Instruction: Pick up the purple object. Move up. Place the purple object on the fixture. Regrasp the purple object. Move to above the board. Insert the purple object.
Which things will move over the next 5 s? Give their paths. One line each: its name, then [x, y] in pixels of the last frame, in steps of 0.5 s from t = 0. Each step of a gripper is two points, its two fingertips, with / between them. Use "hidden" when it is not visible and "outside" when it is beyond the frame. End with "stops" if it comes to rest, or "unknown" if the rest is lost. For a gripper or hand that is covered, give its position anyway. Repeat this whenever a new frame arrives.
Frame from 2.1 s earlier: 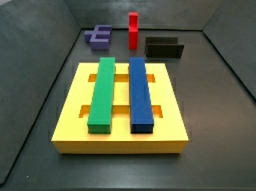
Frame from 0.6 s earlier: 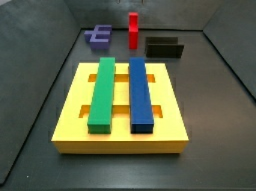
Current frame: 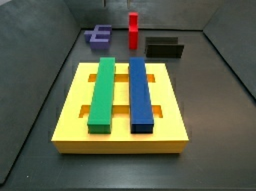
robot gripper: [104, 7]/[128, 8] [96, 11]/[116, 14] [87, 14]/[104, 20] [88, 17]/[100, 25] [87, 20]/[93, 29] [87, 24]/[87, 33] [89, 26]/[86, 36] [89, 27]/[85, 37] stops

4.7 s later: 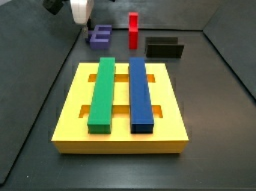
purple three-pronged block: [99, 37] [99, 37] [99, 37] [99, 37] [100, 37] [101, 36] [101, 35] [102, 33] [103, 28] [103, 20] [108, 9]
robot gripper: [89, 29]/[85, 38] [90, 29]/[86, 38] [90, 29]/[86, 38] [89, 30]/[86, 39] [90, 32]/[87, 40] [90, 34]/[89, 40] [91, 34]/[90, 39] [91, 33]/[91, 37] [92, 28]/[91, 32] [92, 21]/[92, 25] [96, 11]/[96, 16]

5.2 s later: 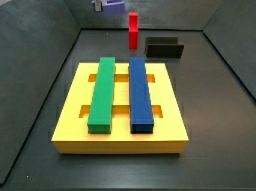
purple three-pronged block: [110, 4] [125, 0] [137, 0] [148, 0] [155, 0] [161, 0] [166, 1] [170, 5] [173, 8] [175, 18] [174, 30]
robot gripper: [98, 7]/[98, 11] [108, 1]/[110, 4] outside outside outside outside outside [156, 4]/[174, 2] [164, 7]/[181, 4] [169, 17]/[185, 14] [172, 28]/[185, 27]

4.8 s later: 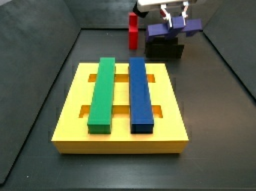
purple three-pronged block: [174, 29] [175, 31] [176, 33] [176, 34] [174, 36] [171, 37] [168, 40] stops
robot gripper: [171, 28]/[184, 26] [173, 30]/[187, 28] [175, 31]/[188, 30] [174, 32]/[187, 31] [172, 34]/[185, 34] [166, 36]/[179, 35] [158, 37]/[182, 37] [159, 32]/[187, 32] [166, 23]/[193, 25] [176, 19]/[203, 21] [176, 18]/[202, 17]

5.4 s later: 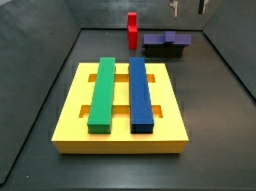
purple three-pronged block: [167, 41] [167, 41] [167, 41] [167, 41] [167, 41] [167, 41] [167, 40] [169, 39] [169, 39] [169, 39] [171, 23]
robot gripper: [176, 17]/[201, 14] [175, 13]/[199, 11] [172, 19]/[198, 19] [166, 29]/[193, 32] [158, 37]/[185, 40] [158, 38]/[183, 40] [161, 38]/[180, 40] [166, 38]/[178, 39] [166, 38]/[178, 39] [165, 38]/[178, 39] outside

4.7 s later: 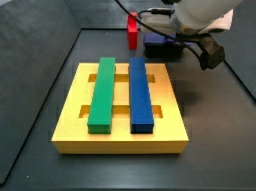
purple three-pronged block: [168, 39] [173, 11] hidden hidden [127, 0] [126, 10] [126, 20] [125, 53] [122, 69] [119, 78] [118, 86]
robot gripper: [165, 38]/[177, 39] outside outside outside outside outside outside [110, 44]/[138, 44] [108, 52]/[135, 52] [105, 63]/[132, 63] [104, 72]/[130, 72]

